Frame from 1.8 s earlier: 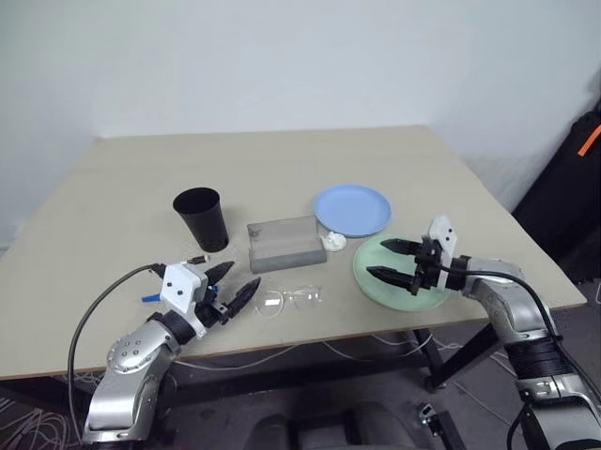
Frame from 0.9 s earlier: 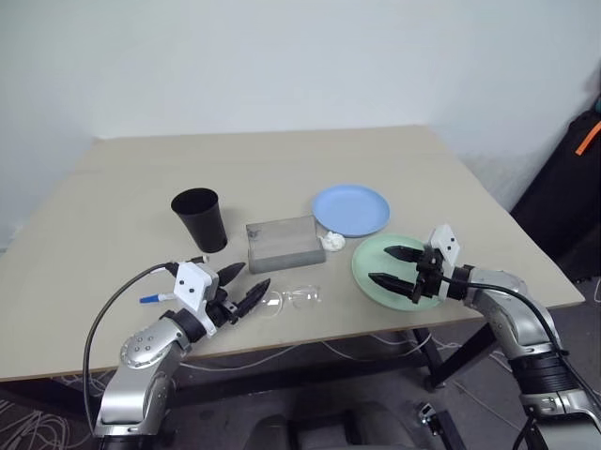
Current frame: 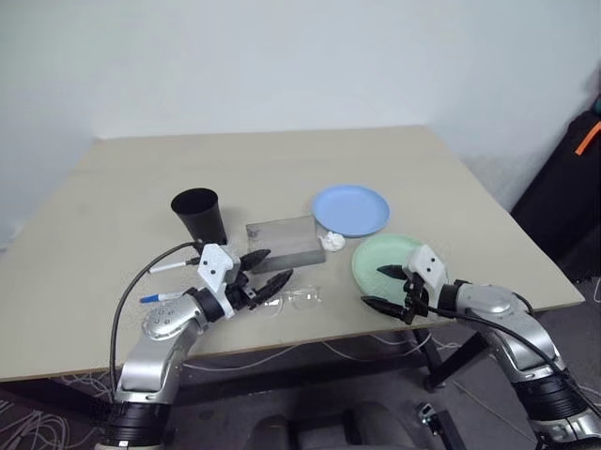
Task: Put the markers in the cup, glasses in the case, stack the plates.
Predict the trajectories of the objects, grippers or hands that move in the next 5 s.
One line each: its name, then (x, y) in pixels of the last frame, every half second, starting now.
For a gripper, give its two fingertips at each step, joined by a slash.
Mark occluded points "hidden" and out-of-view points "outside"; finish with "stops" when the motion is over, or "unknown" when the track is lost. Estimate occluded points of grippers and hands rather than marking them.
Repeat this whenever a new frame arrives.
green plate: (401, 272) (404, 269) (404, 267) (410, 264) (428, 248) (403, 210) (368, 198) (351, 207) stops
left gripper: (271, 250)/(293, 269) (287, 257)/(307, 278) (300, 262)/(318, 285) (299, 262)/(318, 284) (298, 260)/(318, 283) (297, 257)/(317, 279) (294, 257)/(315, 278) (291, 257)/(313, 278) (290, 252)/(310, 274) (286, 253)/(307, 274) (284, 254)/(304, 275)
right gripper: (377, 269)/(361, 298) (373, 280)/(362, 299) (371, 287)/(365, 296) (380, 282)/(377, 287) (397, 264)/(394, 269) (378, 229)/(375, 235) (357, 203)/(349, 220) (352, 196)/(337, 229) (350, 222)/(333, 246) (348, 226)/(327, 244) (349, 234)/(327, 250)

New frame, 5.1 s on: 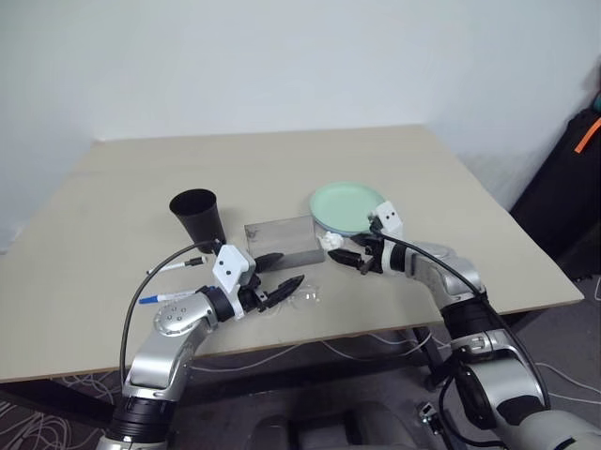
crumpled white tissue: (333, 242) (333, 242) (333, 242) (331, 233) (342, 226) (357, 220) (372, 215) stops
left gripper: (284, 254)/(304, 276) (284, 254)/(304, 275) (283, 254)/(304, 275) (283, 254)/(304, 275) (278, 253)/(297, 276) (272, 251)/(289, 276) (267, 249)/(281, 276) (278, 268)/(280, 298) (287, 284)/(284, 308) (290, 288)/(286, 312) (290, 292)/(289, 305)
right gripper: (349, 237)/(328, 253) (345, 237)/(324, 246) (342, 242)/(331, 246) (341, 234)/(334, 238) (348, 228)/(339, 238) (358, 223)/(344, 241) (367, 218)/(349, 244) (360, 230)/(341, 259) (362, 237)/(342, 267) stops

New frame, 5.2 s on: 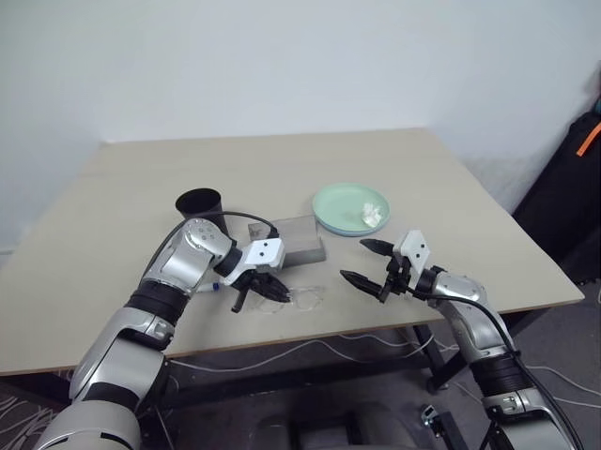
clear glasses: (288, 299) (287, 260) (288, 235) (289, 236) (287, 244) (286, 252) (285, 254) (285, 255) (285, 256) (290, 257) (290, 258)
left gripper: (289, 293)/(290, 301) (288, 259)/(290, 265) (290, 237)/(292, 242) (291, 237)/(293, 246) (289, 243)/(291, 257) (288, 248)/(290, 269) (284, 243)/(287, 260) (279, 237)/(280, 249) (273, 232)/(273, 237) (276, 237)/(277, 242) (280, 244)/(281, 250)
right gripper: (360, 241)/(340, 271) (354, 241)/(336, 273) (349, 241)/(332, 273) (346, 240)/(329, 273) (346, 242)/(328, 274) (346, 243)/(328, 275) (345, 243)/(326, 276) (344, 243)/(326, 276) (343, 243)/(325, 276) (341, 243)/(323, 276) (338, 242)/(321, 276)

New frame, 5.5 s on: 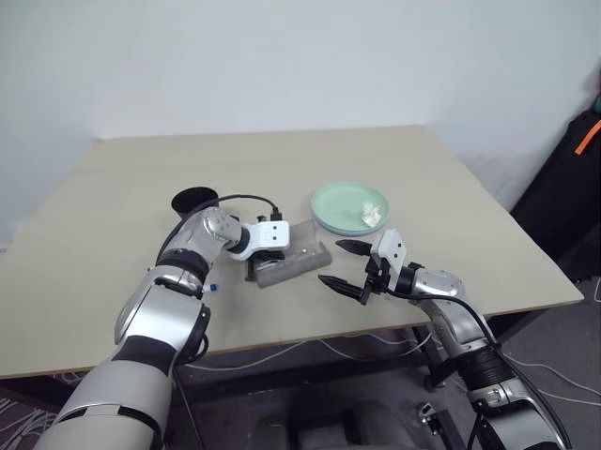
grey glasses case: (290, 254) (292, 259) (294, 263) stops
blue-capped marker: (179, 293) (179, 293) (179, 293) (179, 293) (179, 293) (179, 293) (179, 293) (197, 281) (219, 231) (205, 154) (199, 179)
left gripper: (284, 252)/(285, 258) (287, 254)/(289, 260) (292, 256)/(294, 261) (297, 257)/(299, 262) (262, 258)/(263, 267) (205, 273)/(201, 300) (199, 279)/(193, 307) (207, 273)/(205, 289) (224, 223)/(227, 230) (208, 146)/(212, 150) (195, 164)/(208, 168)
right gripper: (335, 242)/(318, 276) (335, 242)/(318, 276) (334, 243)/(317, 276) (333, 244)/(316, 277) (330, 246)/(313, 280) (324, 246)/(307, 280) (323, 247)/(307, 281) (324, 247)/(308, 281) (325, 248)/(308, 282) stops

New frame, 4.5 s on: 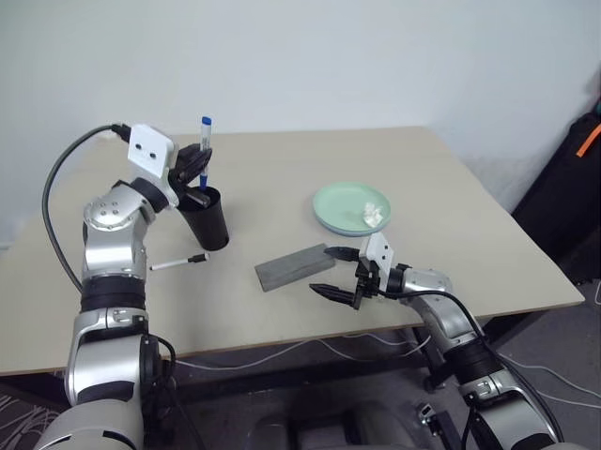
blue-capped marker: (205, 154) (199, 179) (201, 216) stops
left gripper: (208, 146)/(212, 150) (195, 164)/(208, 168) (191, 167)/(219, 180) (198, 172)/(215, 195) (179, 243)/(186, 267) (173, 260)/(177, 284) (176, 257)/(181, 281) (180, 255)/(185, 278) (182, 252)/(189, 275) (187, 253)/(197, 273) (189, 253)/(204, 276)
right gripper: (324, 250)/(309, 285) (323, 252)/(309, 287) (322, 253)/(309, 288) (320, 253)/(307, 288) (318, 249)/(304, 285) (324, 249)/(309, 285) (325, 250)/(310, 285) (326, 250)/(311, 285) (328, 251)/(313, 286) (336, 255)/(320, 290) (343, 260)/(326, 294)

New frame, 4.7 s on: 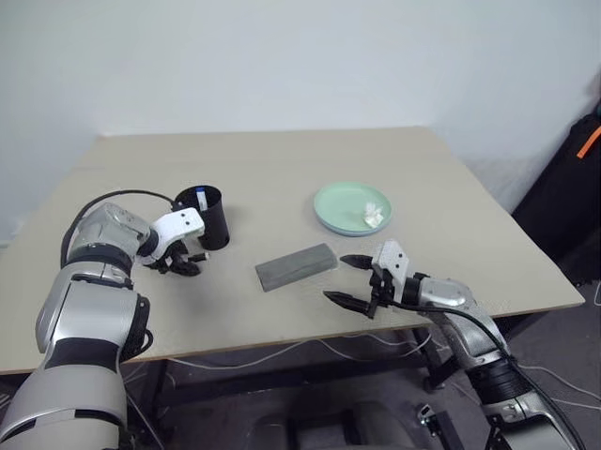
black-capped marker: (178, 263) (178, 263) (177, 268) (180, 277) (181, 282) (182, 281) (183, 279) (183, 278) (183, 278) (190, 283) (199, 221)
left gripper: (188, 252)/(200, 273) (190, 253)/(207, 278) (192, 262)/(208, 285) (190, 266)/(200, 281) (189, 268)/(194, 278) (189, 263)/(194, 278) (189, 257)/(193, 278) (186, 260)/(189, 282) (186, 271)/(189, 287) (192, 277)/(195, 286) (200, 217)/(204, 222)

